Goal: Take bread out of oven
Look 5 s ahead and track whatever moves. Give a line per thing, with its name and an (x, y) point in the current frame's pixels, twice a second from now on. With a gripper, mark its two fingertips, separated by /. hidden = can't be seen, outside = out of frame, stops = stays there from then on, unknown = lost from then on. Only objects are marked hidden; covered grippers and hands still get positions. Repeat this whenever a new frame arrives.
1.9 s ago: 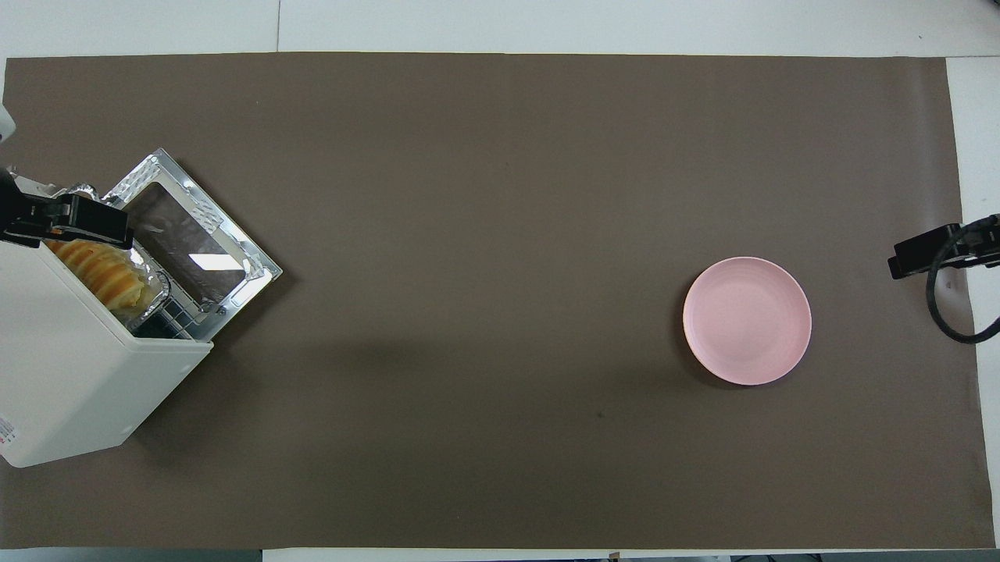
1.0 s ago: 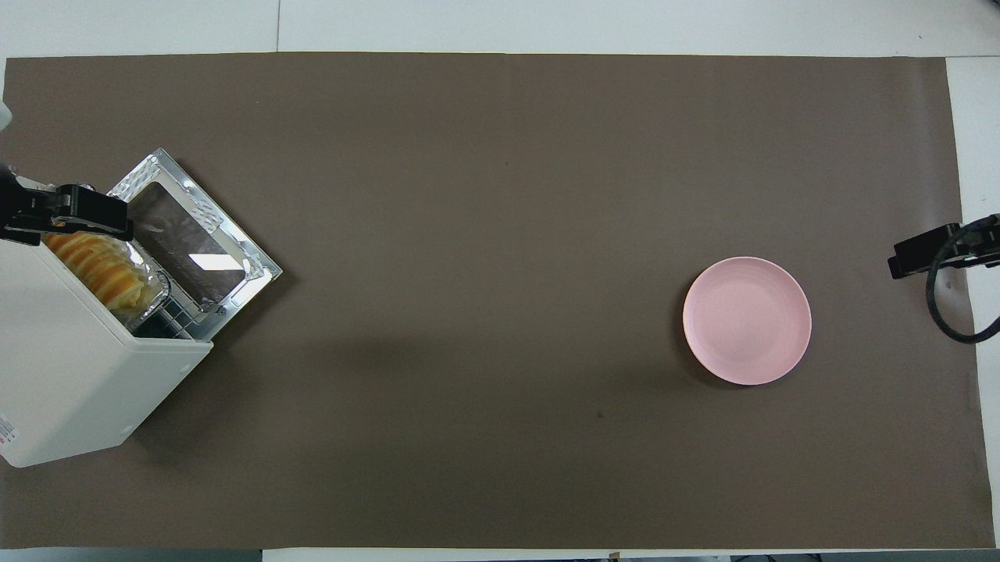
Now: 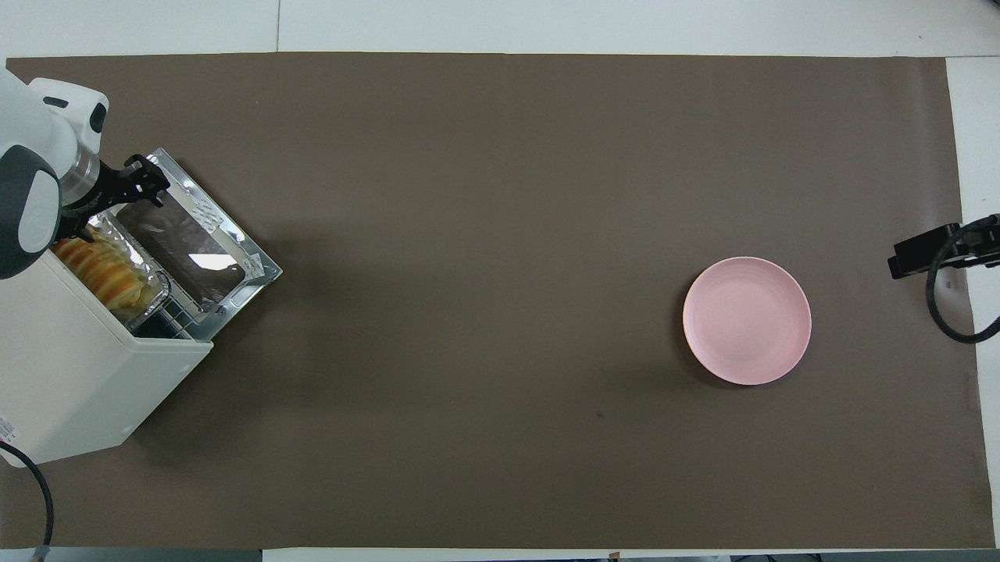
foil tray: (97, 261) (97, 261) (108, 257) (219, 222) (435, 270) (459, 284) (472, 292) stops
golden ridged bread: (97, 269) (97, 269) (108, 263) (219, 217) (436, 265) (460, 277) (473, 284) stops
robot's left gripper: (147, 200)/(85, 234) (142, 224)/(110, 242) (137, 246)/(136, 247) (273, 191)/(272, 191) (478, 279)/(477, 279) (510, 290)/(499, 289) (408, 220)/(340, 234) (199, 239)/(119, 257) (164, 252)/(85, 271) (139, 284)/(56, 300) (131, 282)/(45, 291)
robot's right gripper: (984, 257)/(897, 268) (984, 257)/(897, 268) (984, 257)/(897, 268) (984, 257)/(897, 268) (984, 257)/(897, 268) (984, 257)/(897, 268) (994, 263)/(907, 272) (811, 248)/(734, 251) (559, 266)/(498, 255) (533, 272)/(479, 261) (521, 270)/(492, 264)

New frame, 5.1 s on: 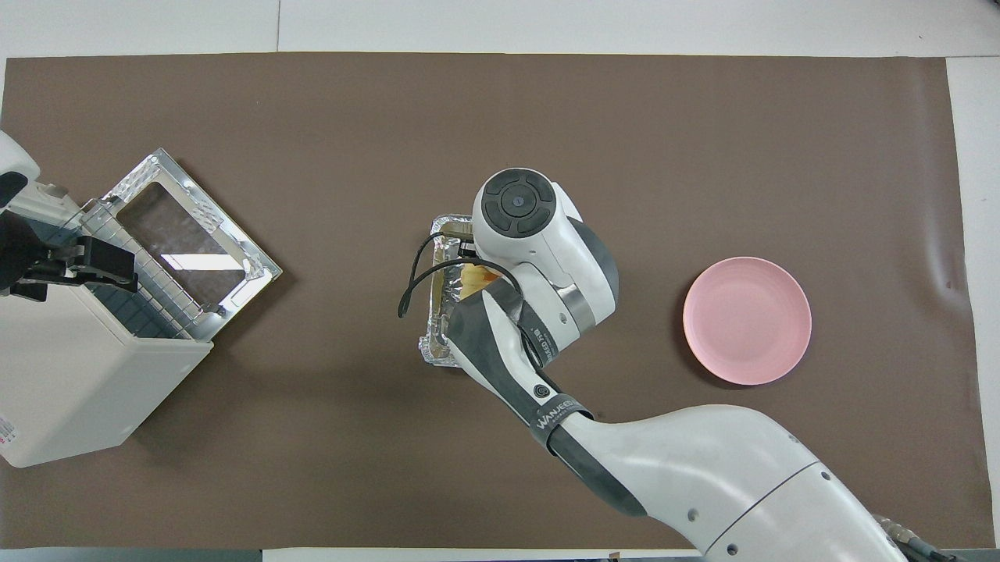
foil tray: (472, 292) (467, 283) (563, 242) (691, 193) (705, 191) (718, 189) (727, 187) stops
golden ridged bread: (473, 284) (469, 275) (560, 236) (682, 189) (693, 186) (704, 184) (711, 183) (711, 183) (712, 183) (716, 183) (748, 196)
robot's right gripper: (517, 268)/(494, 264) (509, 262)/(508, 262) (600, 199)/(599, 199) (735, 163)/(734, 163) (740, 162)/(739, 162) (753, 157)/(752, 157) (784, 152)/(741, 156) (748, 161)/(693, 168) (738, 176)/(686, 181) (725, 181)/(707, 183) (750, 186)/(743, 187)

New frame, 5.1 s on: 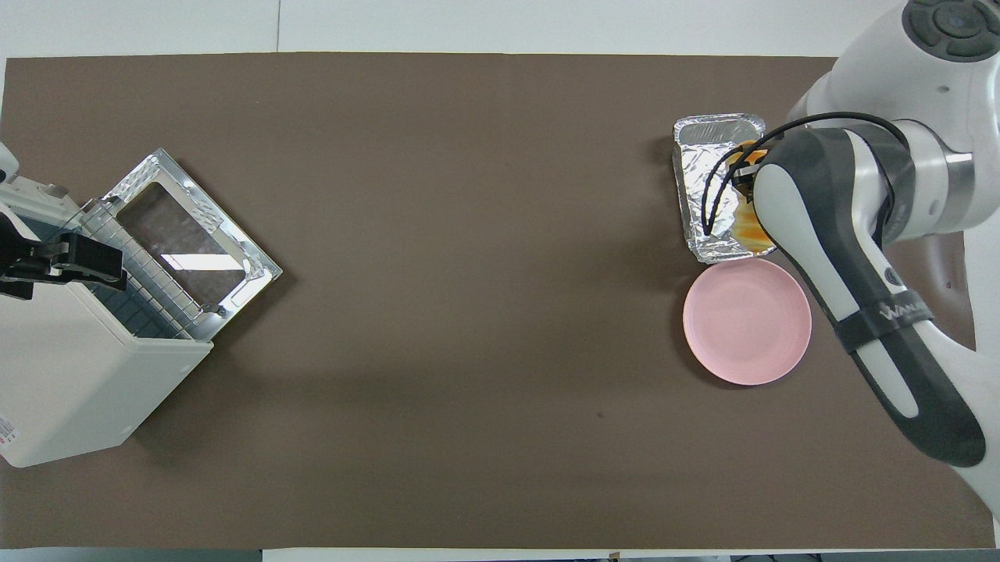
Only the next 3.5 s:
golden ridged bread: (753, 198) (753, 296) (747, 320) (729, 323) stops
robot's right gripper: (757, 194)/(750, 195) (758, 295)/(751, 295) (750, 321)/(744, 321) (753, 320)/(730, 321) (797, 297)/(736, 301) (913, 259)/(838, 277) (991, 253)/(906, 273) (979, 255)/(897, 273)

